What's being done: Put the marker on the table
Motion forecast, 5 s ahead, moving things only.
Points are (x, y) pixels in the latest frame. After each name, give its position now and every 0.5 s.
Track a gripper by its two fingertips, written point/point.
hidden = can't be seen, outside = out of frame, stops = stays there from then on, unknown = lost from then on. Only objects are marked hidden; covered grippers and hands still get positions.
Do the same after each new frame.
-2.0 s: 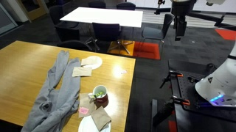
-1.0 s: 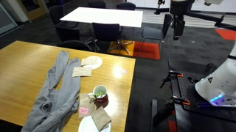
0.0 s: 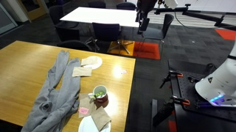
gripper: (136, 22)/(138, 33) (119, 29)/(124, 40) (105, 37)/(113, 48) (95, 48)/(107, 57) (92, 57)/(105, 65) (91, 57)/(104, 64) (91, 59)/(105, 67) (88, 69)/(102, 76) (88, 73)/(100, 82) (90, 80)/(101, 89) (93, 84)/(104, 93)

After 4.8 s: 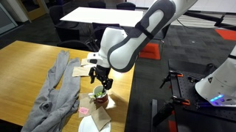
yellow-green marker: (100, 94) (100, 94) (100, 94) (100, 94) (100, 94) (99, 95) (99, 95) (98, 95) (95, 91) (94, 80) (104, 69)
gripper: (92, 83)/(103, 91) (93, 85)/(103, 93) (91, 89)/(102, 96) (91, 92)/(101, 98) (92, 93)/(101, 99) (93, 94)/(100, 99) (95, 96)/(98, 98) (94, 97)/(96, 98) (87, 93)/(90, 94) (86, 81)/(88, 83) (97, 66)/(98, 68)

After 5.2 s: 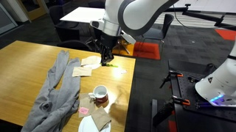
yellow-green marker: (109, 65) (118, 64) (123, 65) (122, 66) (121, 67) (120, 69) (119, 70) (117, 74) (116, 77) (116, 78) (116, 80)
gripper: (102, 63)/(103, 65) (112, 62)/(112, 63) (116, 62)/(116, 64) (114, 63)/(114, 65) (114, 64)/(113, 65) (113, 62)/(113, 63) (111, 66)/(111, 67) (109, 71)/(109, 72) (109, 74)/(108, 75) (109, 75)/(108, 77) (110, 77)/(109, 78)

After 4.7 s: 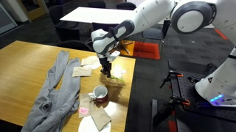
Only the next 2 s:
gripper: (109, 76)/(108, 77) (111, 76)/(108, 79) (109, 70)/(104, 76) (106, 65)/(101, 72) (110, 61)/(104, 68)

